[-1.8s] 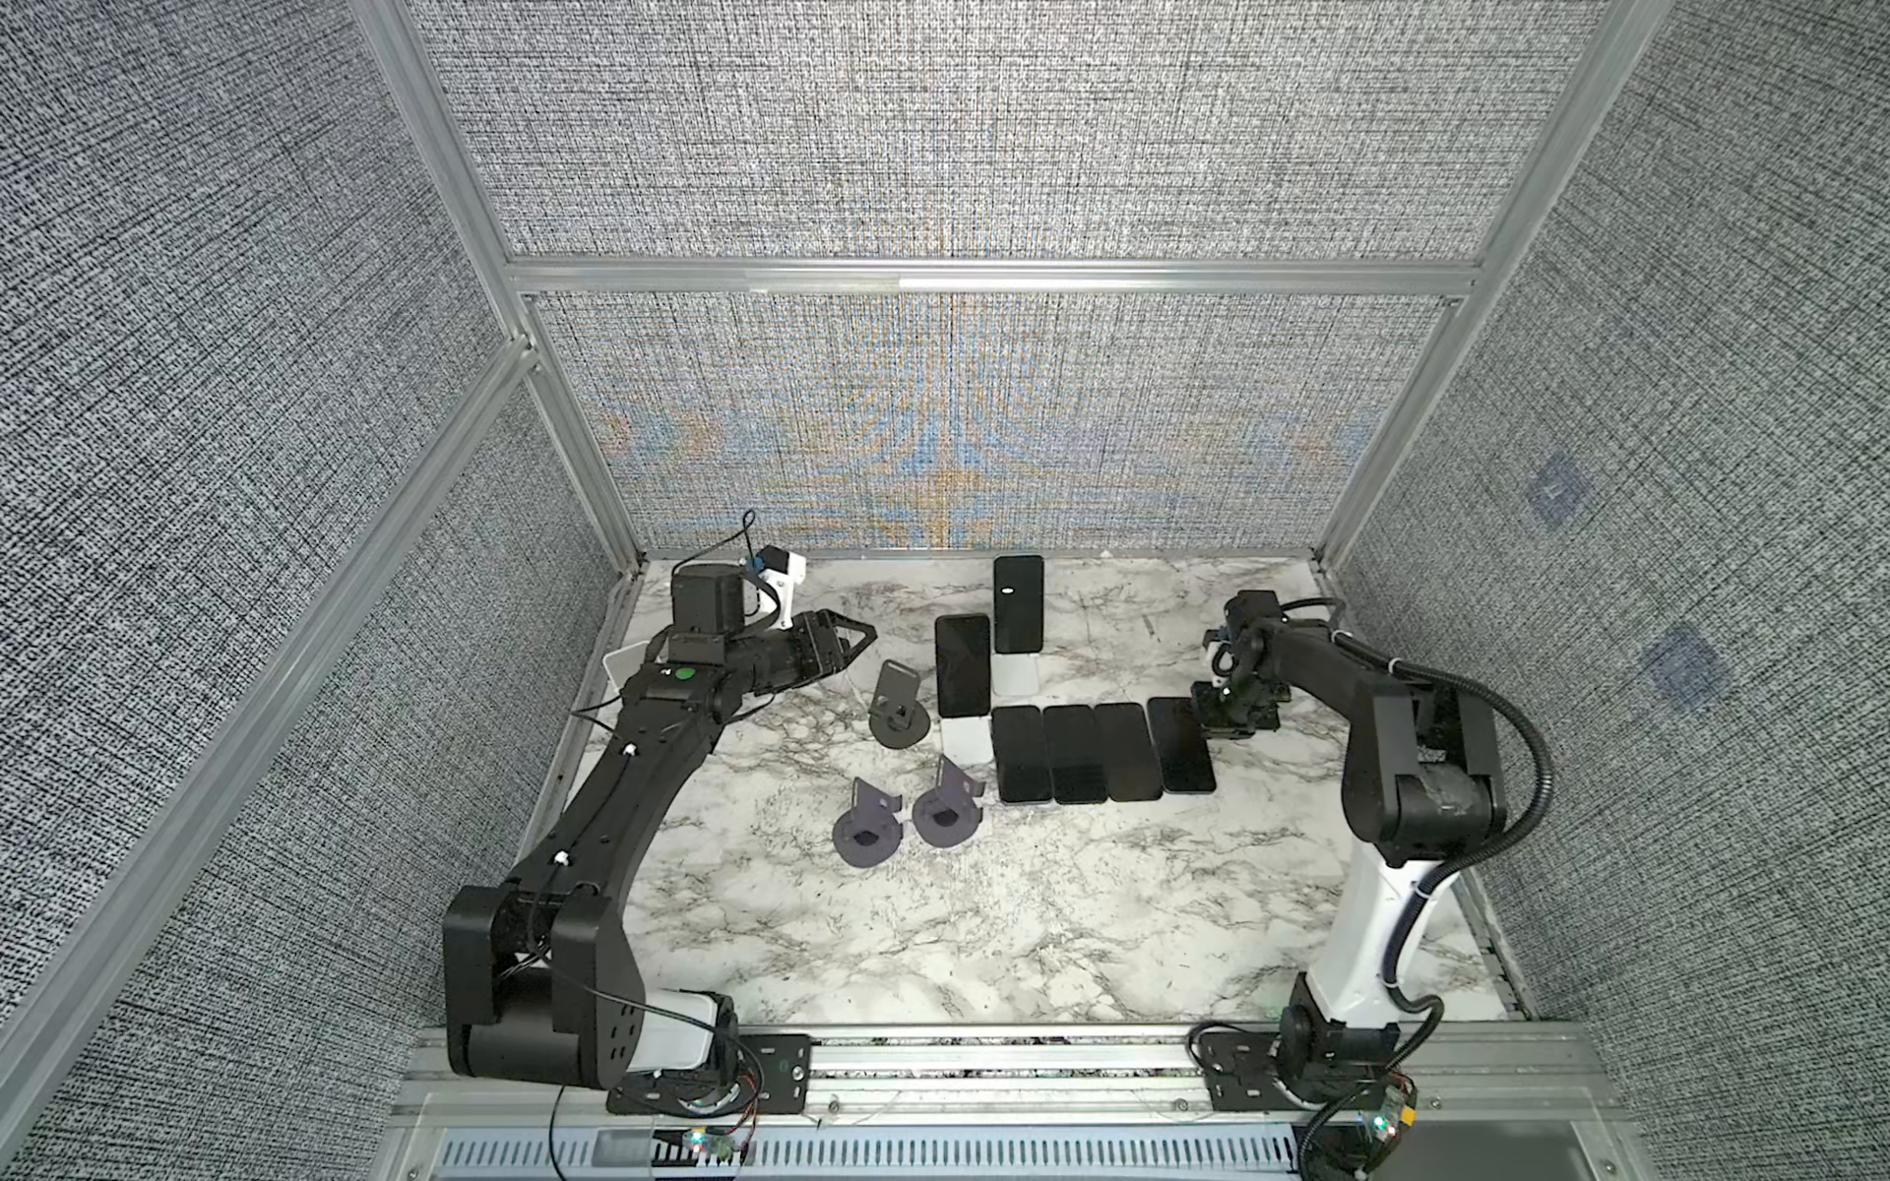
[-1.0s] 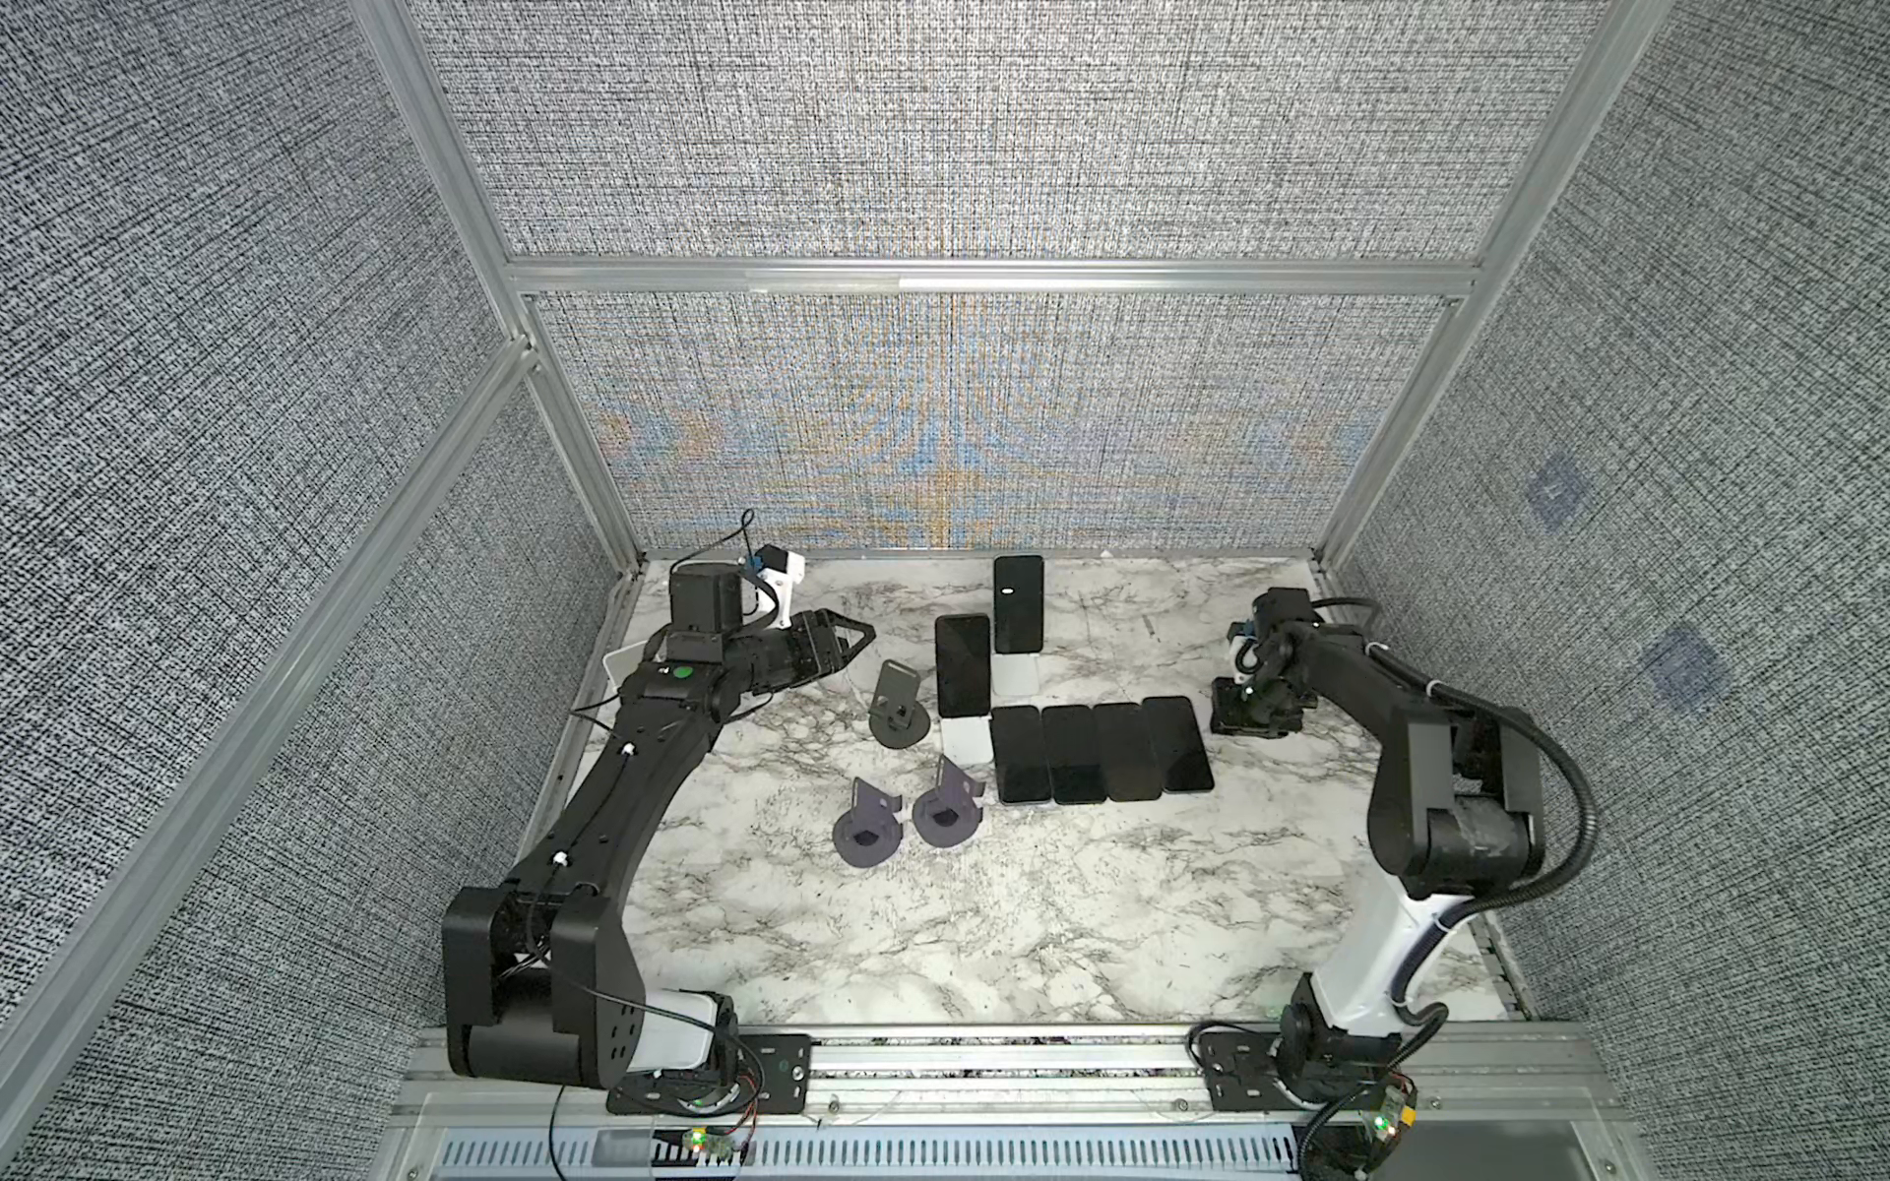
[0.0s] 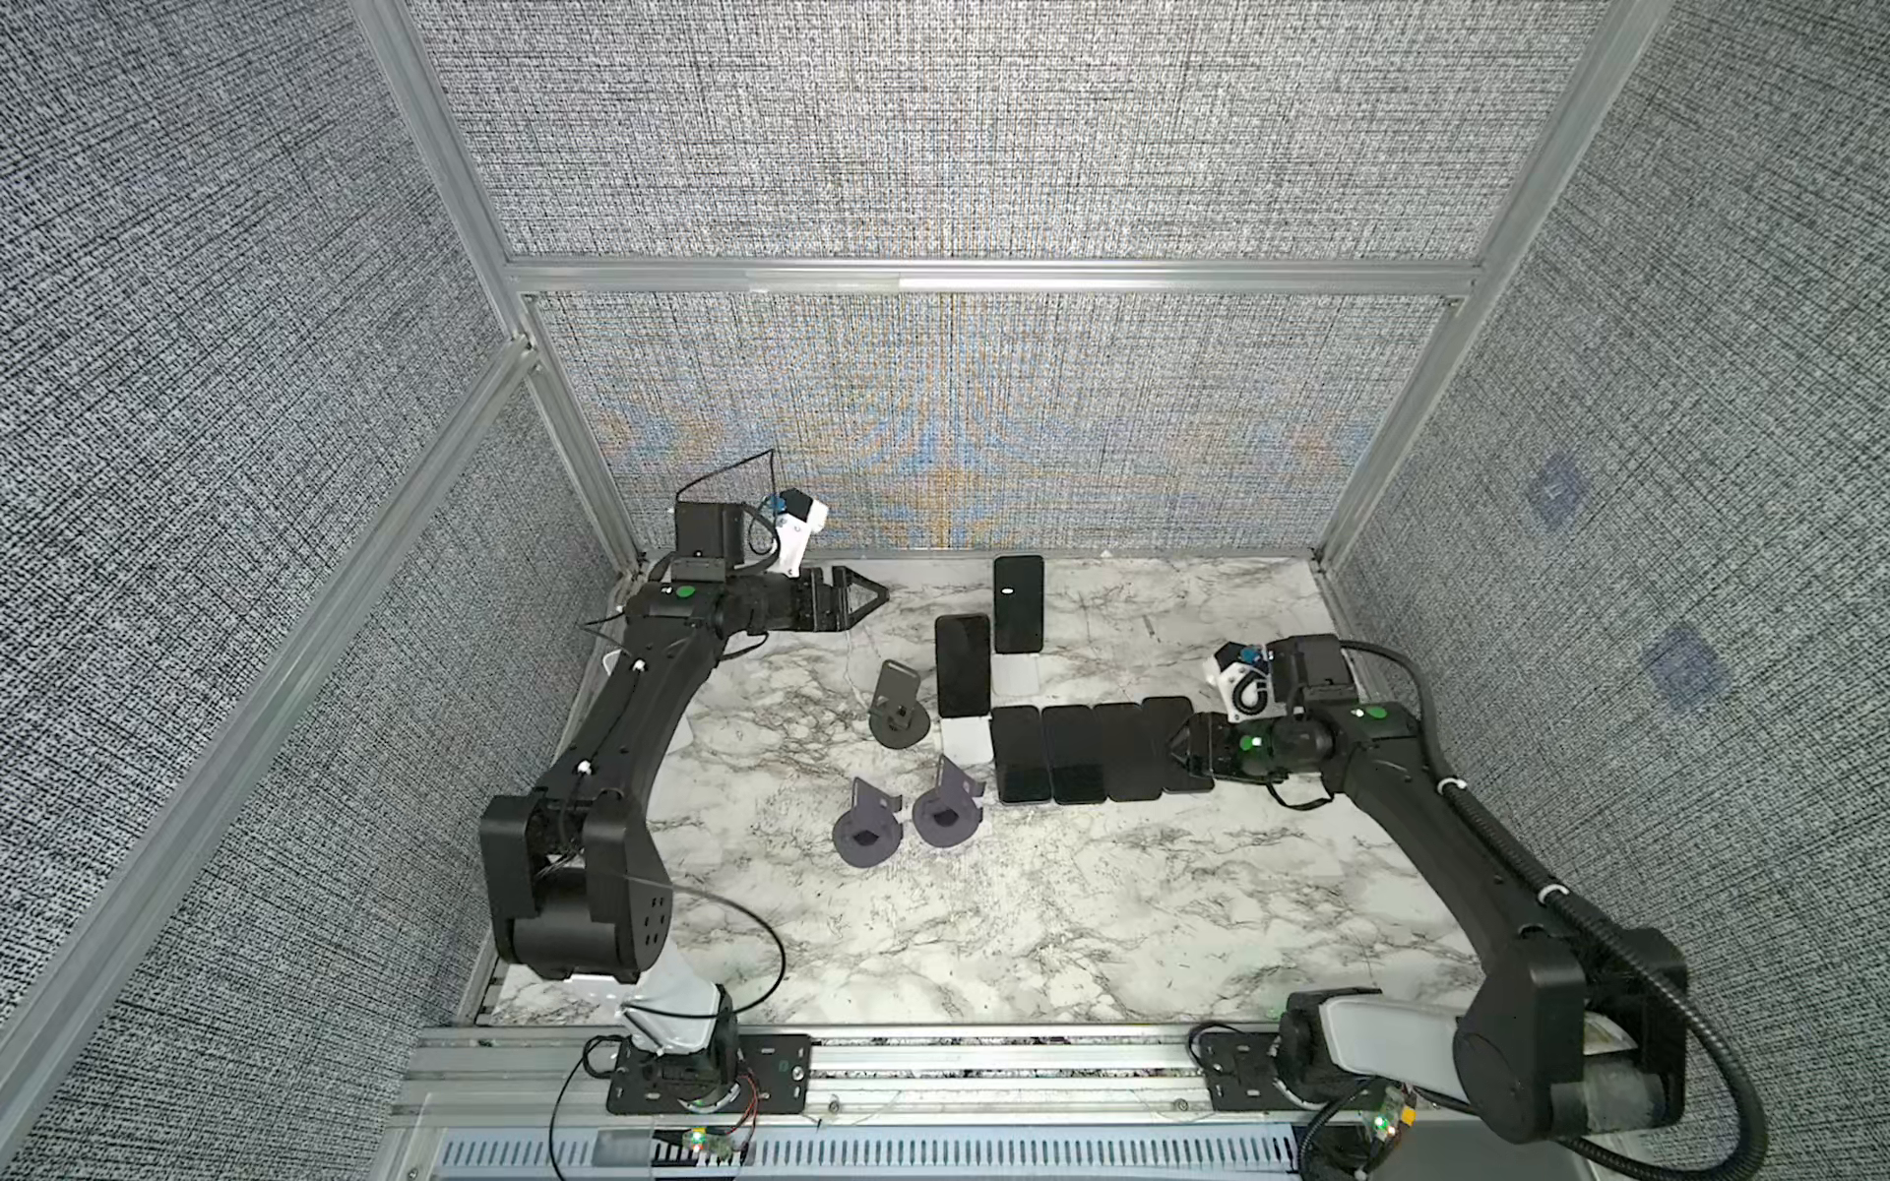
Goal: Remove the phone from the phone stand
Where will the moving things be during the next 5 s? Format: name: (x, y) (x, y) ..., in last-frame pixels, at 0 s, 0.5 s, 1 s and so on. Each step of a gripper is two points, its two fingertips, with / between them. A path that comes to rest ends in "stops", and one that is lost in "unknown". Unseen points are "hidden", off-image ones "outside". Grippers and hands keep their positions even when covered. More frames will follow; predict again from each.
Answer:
black phone: (963, 664) (963, 664) (963, 664) (963, 664) (965, 663) (961, 659) (943, 647) (963, 674) (987, 716) (1004, 741) (1004, 744)
robot's left gripper: (844, 596)/(885, 594) (916, 593)/(947, 606) (942, 614)/(966, 626) (952, 633)/(968, 640) (960, 636)/(963, 638) (958, 635)/(960, 636) (940, 611)/(943, 612) (940, 640)/(943, 639) (976, 701)/(979, 699) (987, 710)/(990, 708) (990, 711)/(993, 709)
robot's right gripper: (1163, 751)/(1197, 757) (1149, 795)/(1189, 800) (1150, 798)/(1190, 804) (1149, 798)/(1187, 803) (1147, 801)/(1186, 808) (1147, 801)/(1185, 806) (1148, 785)/(1188, 787) (1108, 759)/(1150, 748) (1023, 777)/(1077, 750) (986, 757)/(1040, 736) (974, 761)/(1025, 743)

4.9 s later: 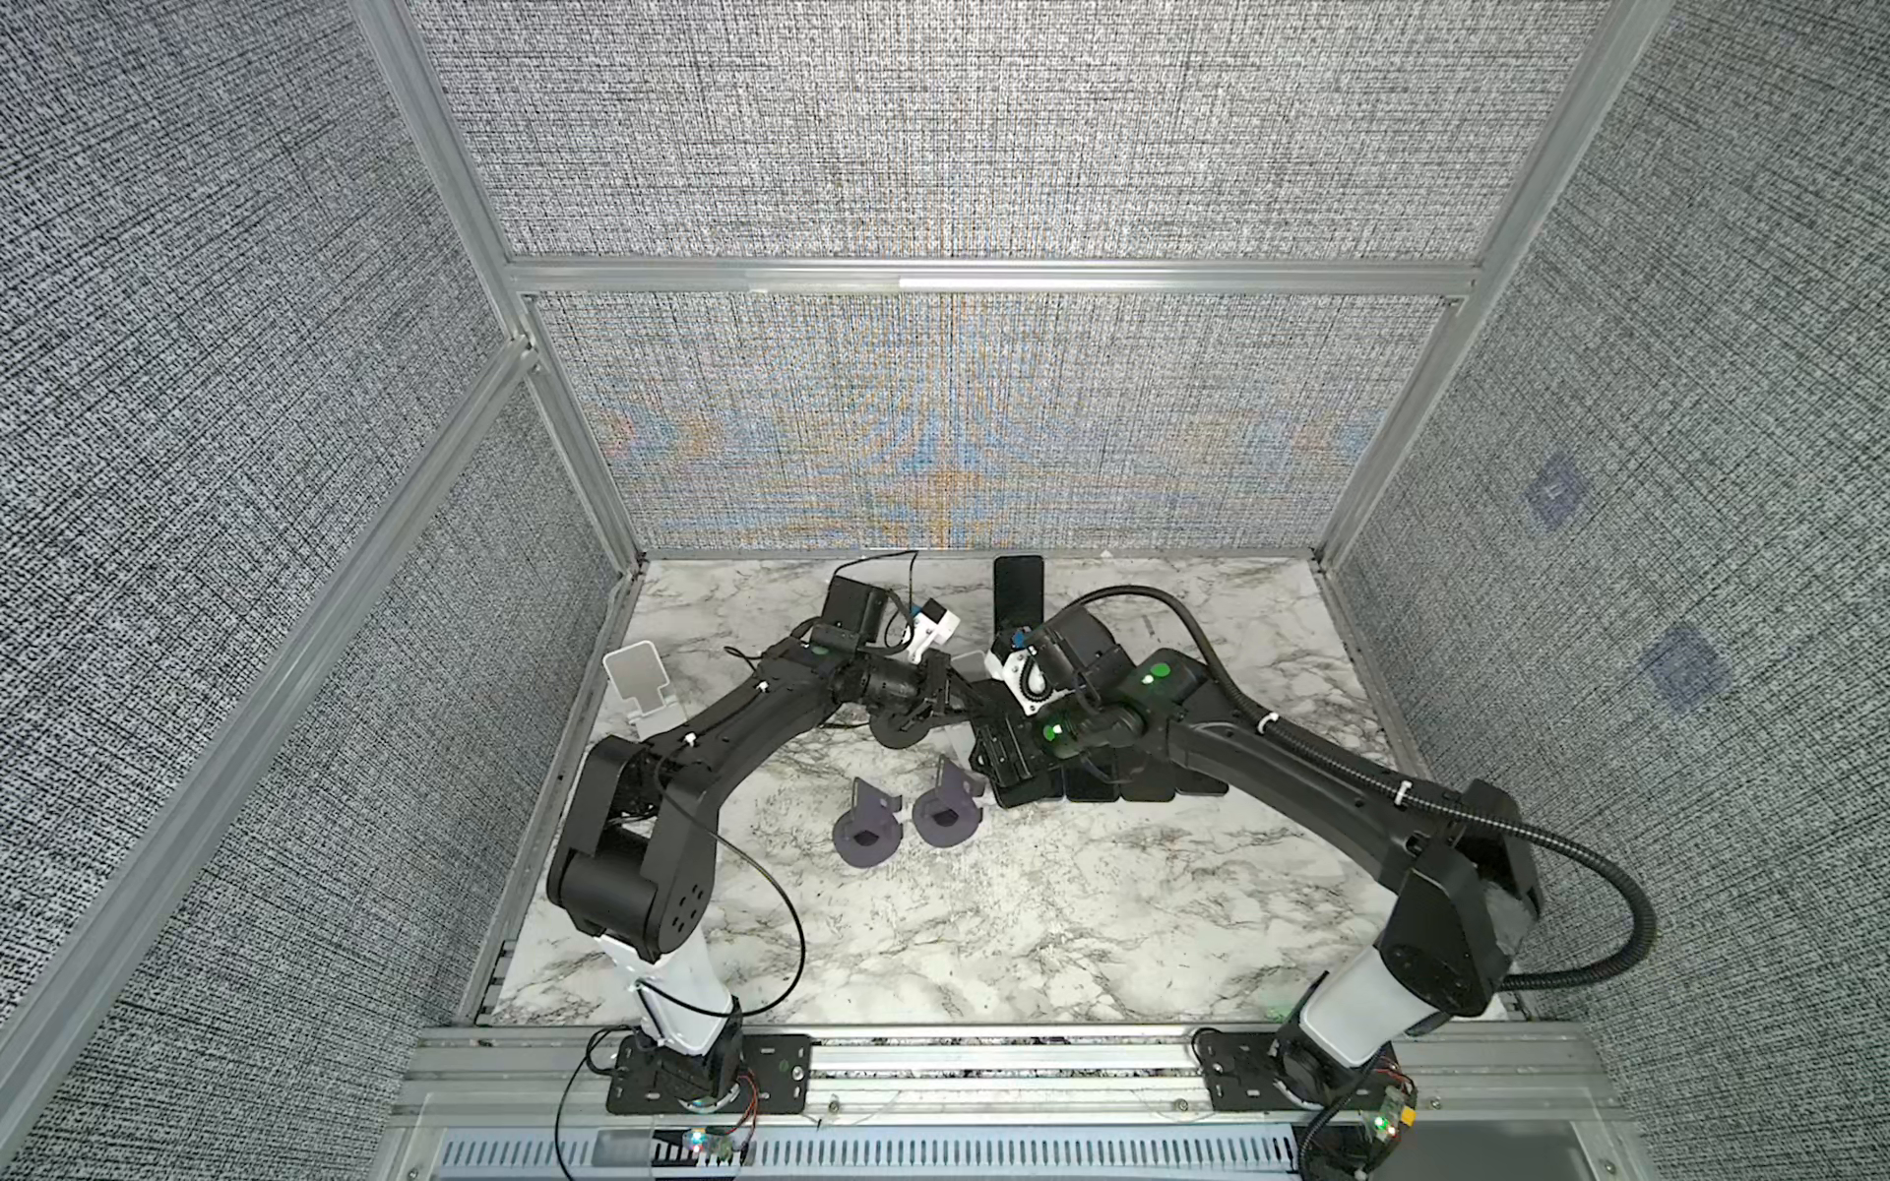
black phone: (1004, 744) (1006, 744) (1014, 740) (1024, 734) (1090, 719) (1203, 730) (1259, 739) stops
robot's right gripper: (974, 762)/(1027, 743) (977, 760)/(1018, 747) (979, 757)/(1019, 745) (987, 751)/(1025, 739) (1064, 732)/(1103, 722) (1195, 730)/(1237, 721) (1245, 756)/(1286, 747) (1232, 755)/(1271, 751) stops

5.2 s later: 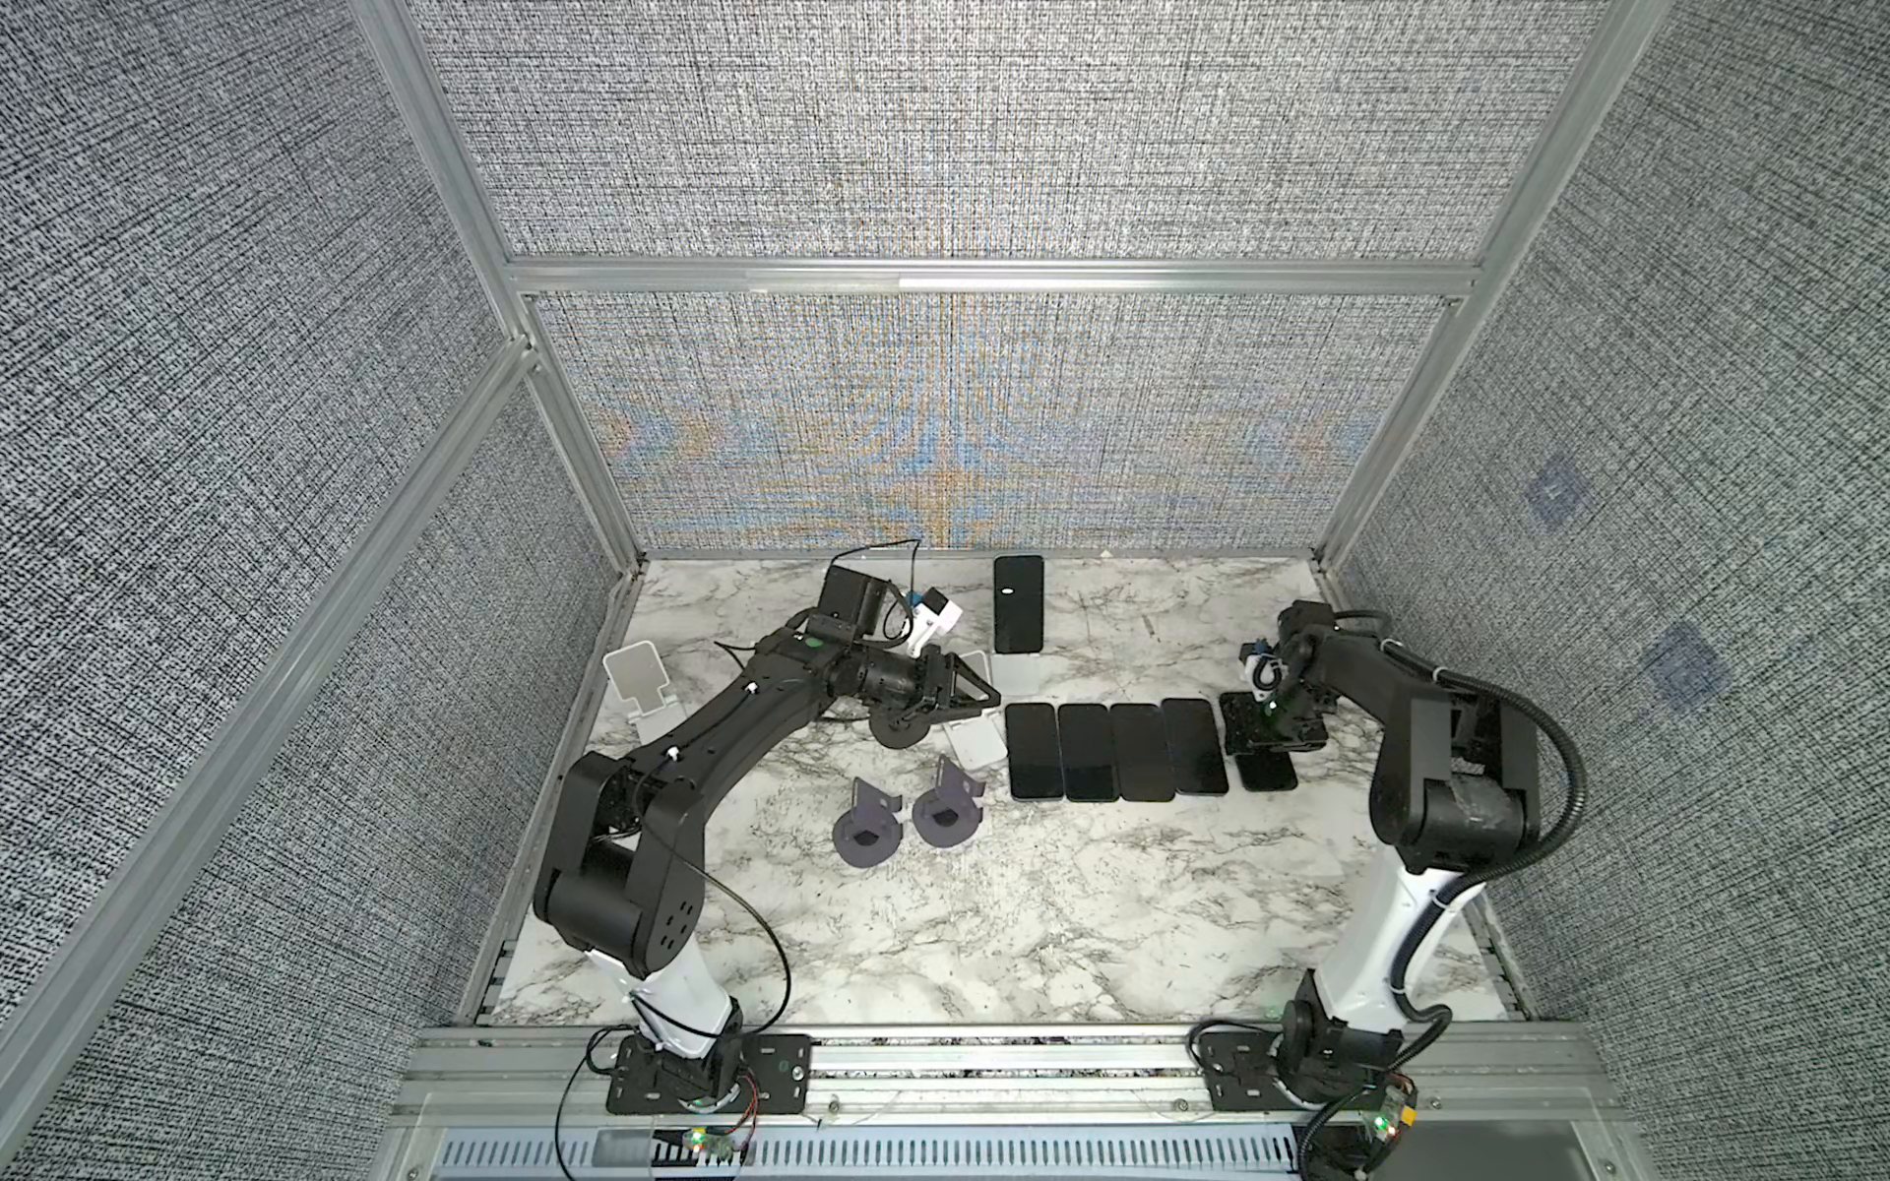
robot's left gripper: (983, 709)/(999, 701) (982, 710)/(999, 702) (982, 709)/(998, 702) (982, 709)/(998, 702) (982, 709)/(998, 702) (982, 711)/(998, 703) (978, 712)/(998, 703) (960, 678)/(989, 669) (951, 596)/(995, 596) (974, 574)/(1008, 580) (983, 558)/(1006, 560)
robot's right gripper: (1228, 752)/(1274, 750) (1238, 737)/(1288, 735) (1303, 720)/(1305, 720) (1284, 742)/(1286, 742) (1272, 747)/(1274, 746) (1269, 744)/(1275, 743) (1253, 707)/(1311, 703) (1172, 742)/(1235, 738) (1159, 777)/(1215, 774) (1156, 806)/(1201, 802) (1159, 823)/(1203, 820)

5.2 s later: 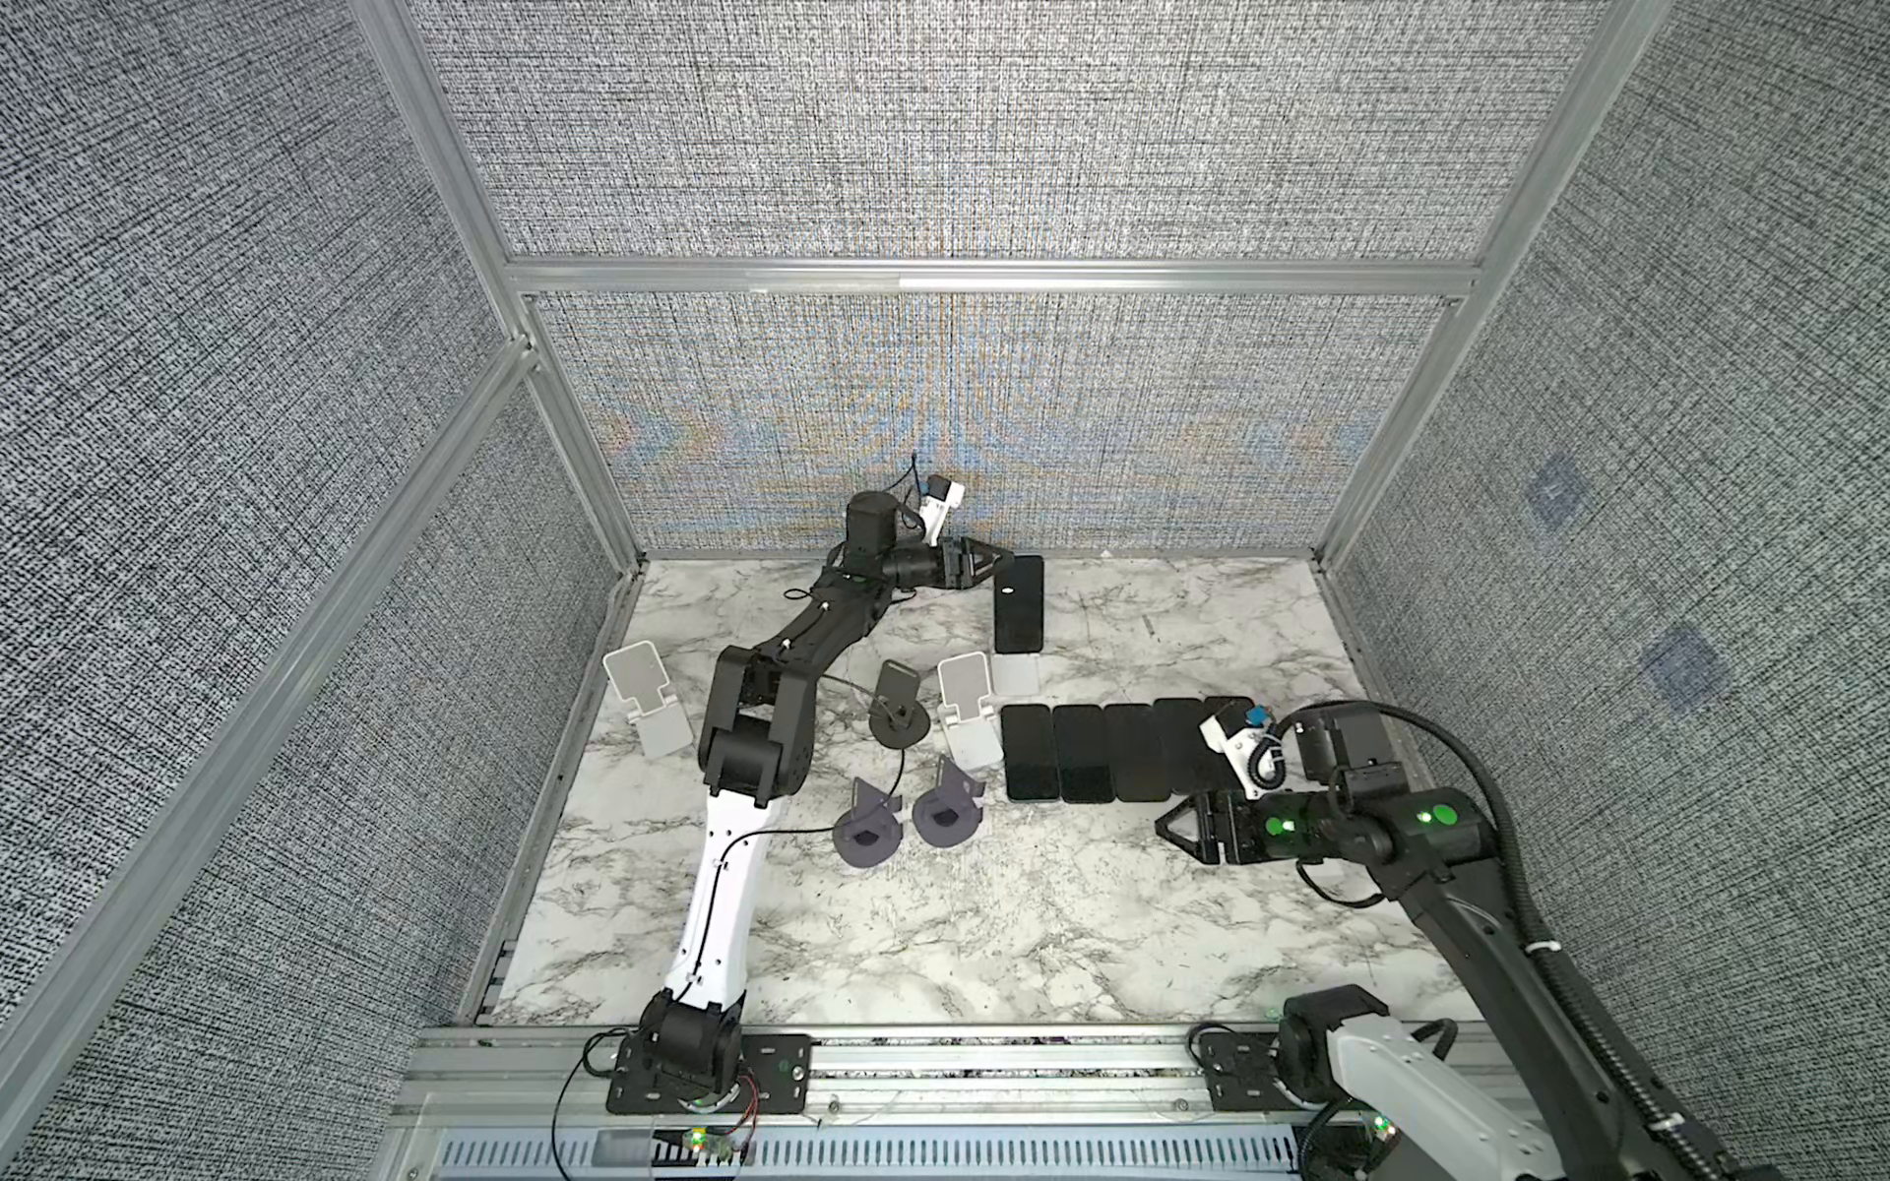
black phone: (1019, 602) (1019, 602) (1019, 605) (1016, 580) (1002, 551) (966, 583) (967, 675) (977, 716) stops
robot's left gripper: (993, 556)/(1012, 557) (1005, 558)/(1018, 559) (1010, 565)/(1017, 566) (1013, 566)/(1015, 567) (989, 507)/(991, 507) (932, 540)/(936, 539) (944, 649)/(947, 646) (957, 682)/(960, 679) stops
robot's right gripper: (1158, 827)/(1201, 825) (1157, 829)/(1200, 828) (1158, 829)/(1200, 828) (1159, 828)/(1202, 827) (1164, 803)/(1205, 800) (1159, 744)/(1200, 737) (1082, 745)/(1125, 726) (978, 741)/(1037, 713) (952, 737)/(1006, 716) stops

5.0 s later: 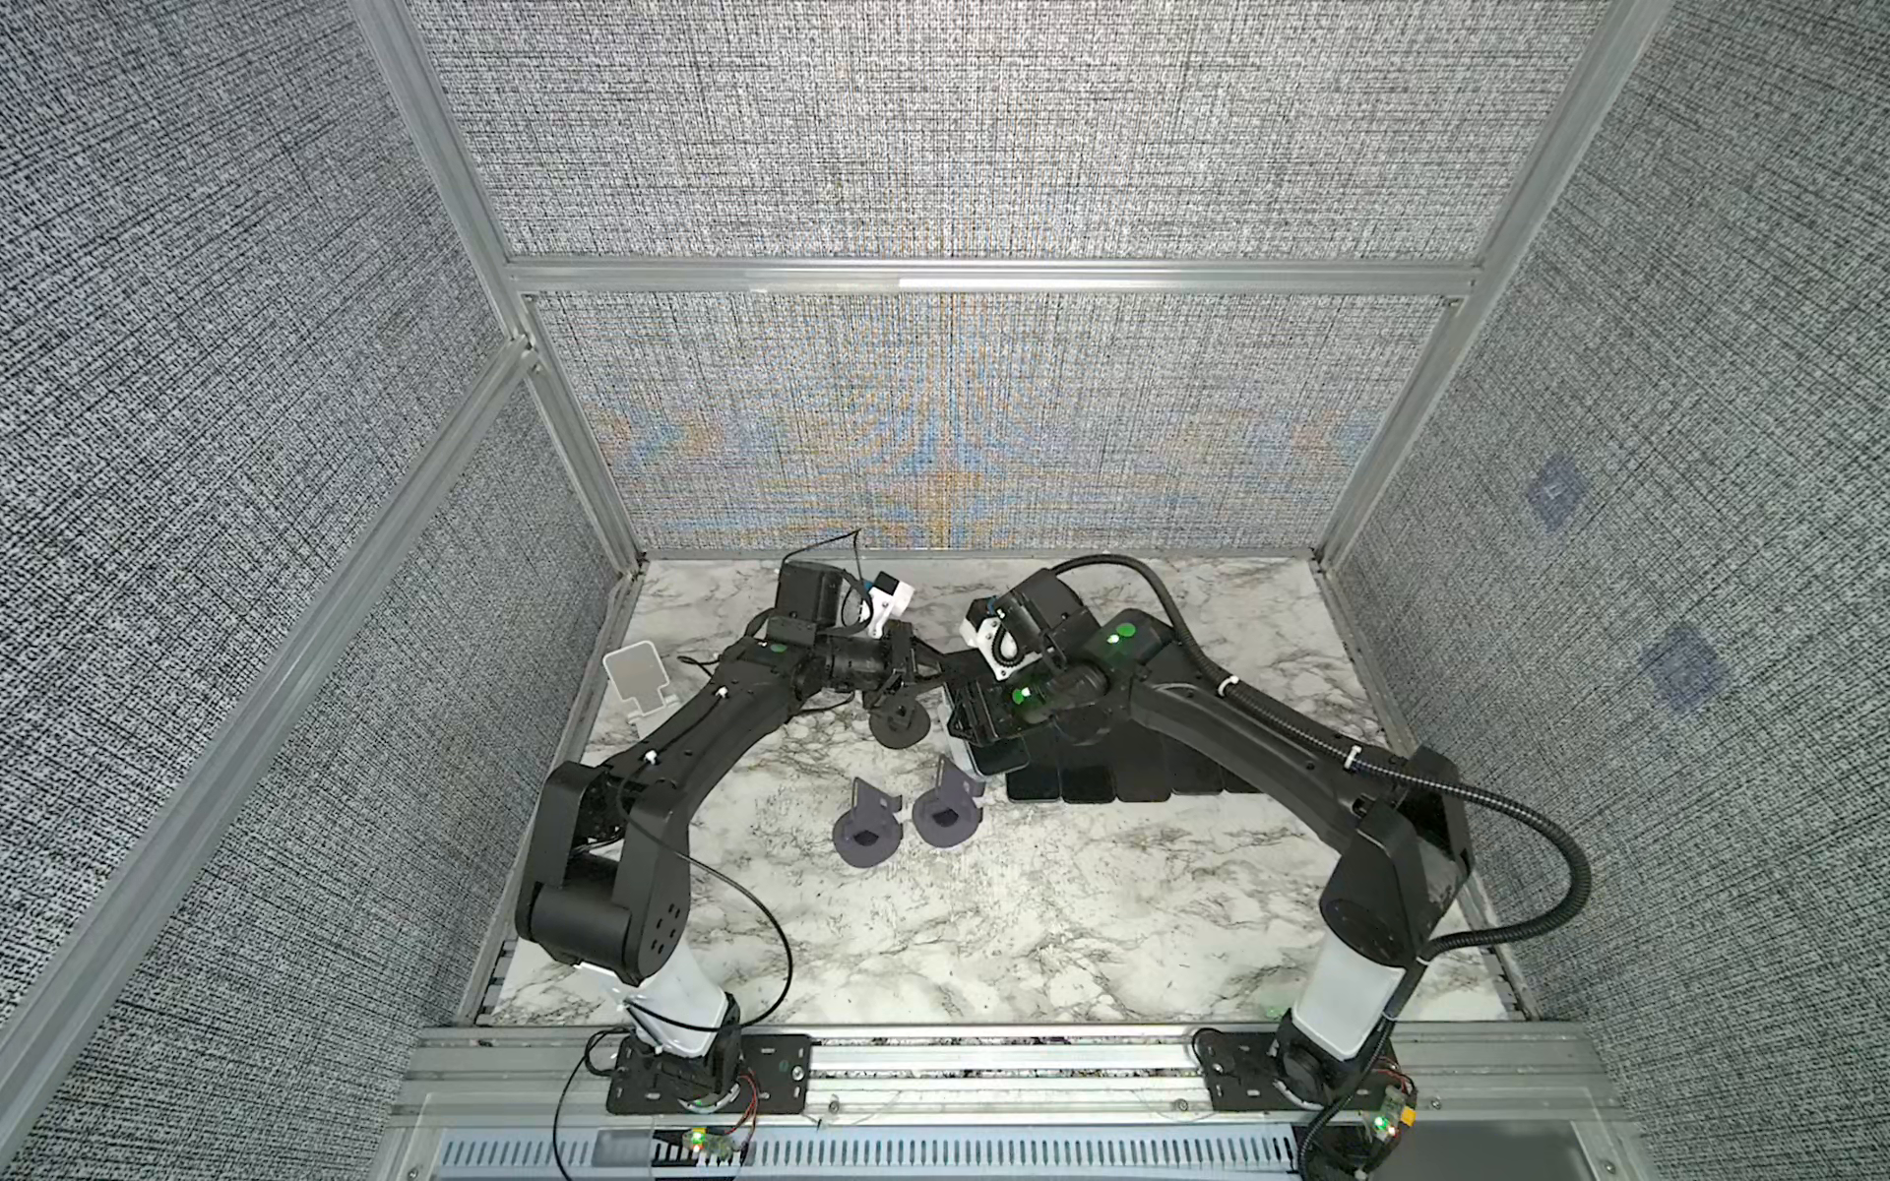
black phone: (983, 712) (987, 708) (1012, 700) (1128, 696) (1275, 700) (1309, 723) (1304, 729) stops
robot's right gripper: (954, 728)/(993, 717) (954, 726)/(992, 715) (974, 715)/(1012, 704) (1104, 696)/(1145, 686) (1252, 709)/(1296, 705) (1287, 734)/(1328, 729) (1277, 745)/(1316, 740) stops

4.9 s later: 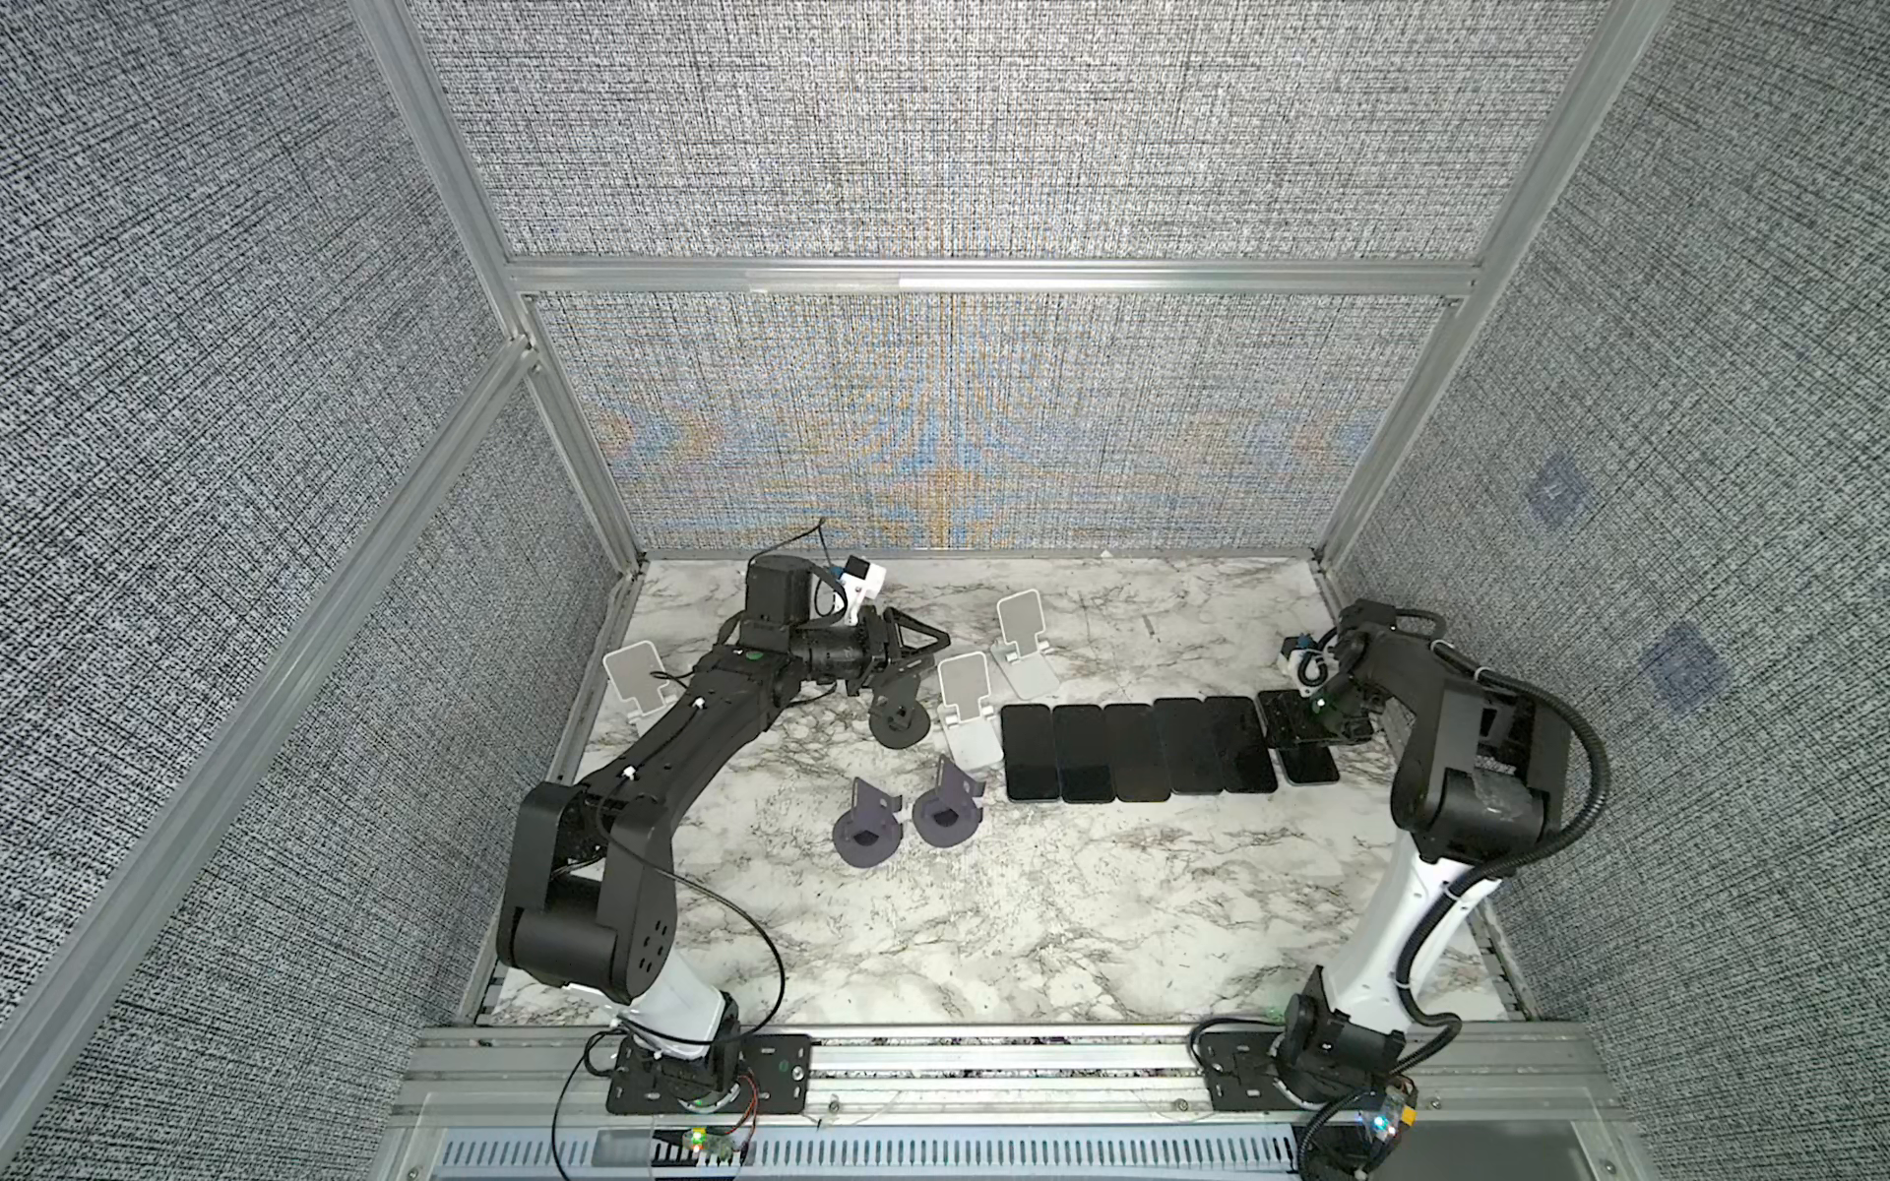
robot's left gripper: (934, 658)/(947, 641) (934, 659)/(947, 642) (930, 657)/(943, 640) (930, 657)/(943, 640) (929, 658)/(943, 640) (918, 657)/(937, 636) (837, 663)/(897, 650) (679, 741)/(759, 722) (656, 735)/(730, 717) (665, 722)/(739, 705) (667, 721)/(742, 705)
robot's right gripper: (1269, 744)/(1315, 740) (1314, 705)/(1347, 704) (1334, 720)/(1336, 720) (1326, 737)/(1327, 737) (1319, 738)/(1326, 738) (1294, 684)/(1351, 683) (1181, 719)/(1253, 706) (1160, 758)/(1231, 742) (1156, 734)/(1226, 716) (1162, 709)/(1232, 695) (1179, 708)/(1247, 703)

